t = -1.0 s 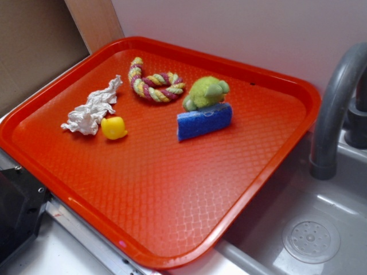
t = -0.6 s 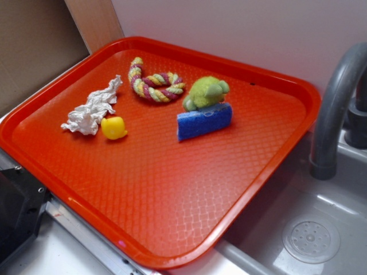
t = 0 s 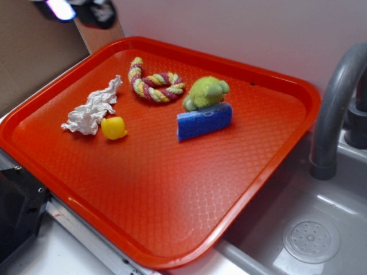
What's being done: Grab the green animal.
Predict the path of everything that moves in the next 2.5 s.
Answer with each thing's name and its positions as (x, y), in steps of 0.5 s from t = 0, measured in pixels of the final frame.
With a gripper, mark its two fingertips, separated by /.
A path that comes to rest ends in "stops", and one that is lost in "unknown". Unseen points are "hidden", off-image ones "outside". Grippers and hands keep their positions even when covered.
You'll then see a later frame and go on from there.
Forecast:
green plush animal: (205, 95) (205, 95) (206, 94) (203, 97) (199, 103) (196, 107)
blue sponge: (204, 121) (204, 121) (204, 120) (204, 124) (204, 132) (205, 139)
robot's right gripper: (78, 15)/(109, 18) (156, 50)/(182, 63) (192, 71)/(215, 87) (210, 86)/(232, 103) (215, 103)/(235, 120) (198, 84)/(217, 96)

